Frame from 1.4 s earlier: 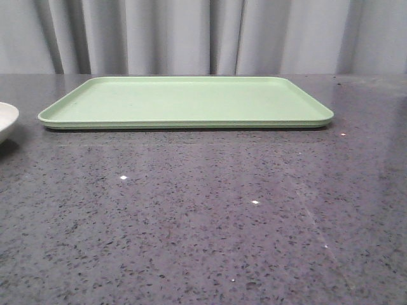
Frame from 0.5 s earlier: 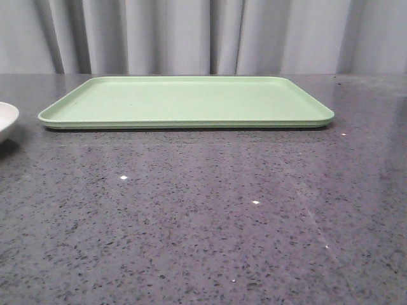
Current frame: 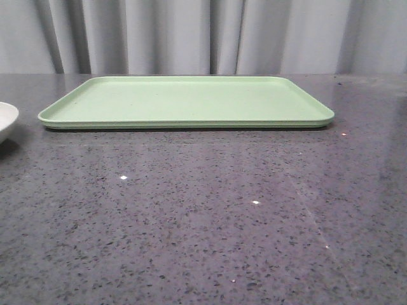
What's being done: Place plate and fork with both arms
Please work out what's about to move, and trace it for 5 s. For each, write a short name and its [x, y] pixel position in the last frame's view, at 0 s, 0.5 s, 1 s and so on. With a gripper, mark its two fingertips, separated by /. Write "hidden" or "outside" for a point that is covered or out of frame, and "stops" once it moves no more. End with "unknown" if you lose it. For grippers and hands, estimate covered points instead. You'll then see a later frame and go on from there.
pale pink plate: [7, 121] [7, 121] [7, 121] [7, 121] [7, 121] [7, 121] [7, 121] [7, 121] [8, 121] [11, 85] [35, 45]

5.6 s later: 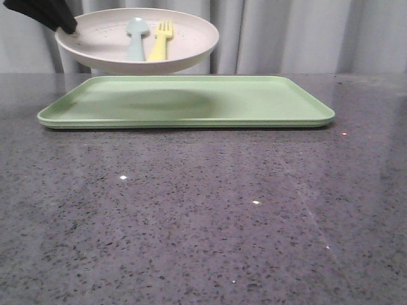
pale pink plate: [137, 41] [182, 68] [183, 80] [183, 91] [184, 95] stops
yellow plastic fork: [161, 41] [201, 68] [201, 81] [201, 90] stops
light blue spoon: [136, 39] [179, 67] [180, 79] [180, 88] stops
robot's left gripper: [68, 28]/[70, 27] [117, 58]/[119, 57] [121, 70]/[122, 69] [121, 75]/[127, 72] [114, 76]/[131, 66] [70, 11]/[90, 5] outside outside outside stops
robot's right gripper: outside outside outside outside outside outside outside outside outside [190, 31]/[221, 35] [189, 73]/[218, 75]

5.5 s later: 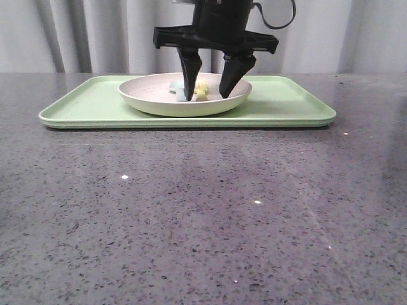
yellow plastic fork: [202, 93] [205, 93] [212, 81] [224, 50] [237, 18] [256, 42] [275, 66] [281, 84] [283, 99] stops
robot's right gripper: [192, 90]/[221, 91] [192, 98]/[221, 98] [206, 102]/[213, 102] [207, 87]/[213, 87] [237, 30]/[244, 30] [278, 25]/[285, 25] [282, 74]/[289, 74] [286, 77]/[292, 78] [275, 94]/[292, 96] [274, 89]/[295, 93] [285, 50]/[307, 54]

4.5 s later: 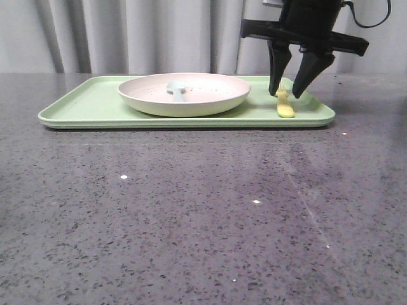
robot's right gripper: [274, 89]/[295, 93] [285, 50]/[307, 54] outside/[331, 3] [381, 9]/[386, 10] outside outside stops

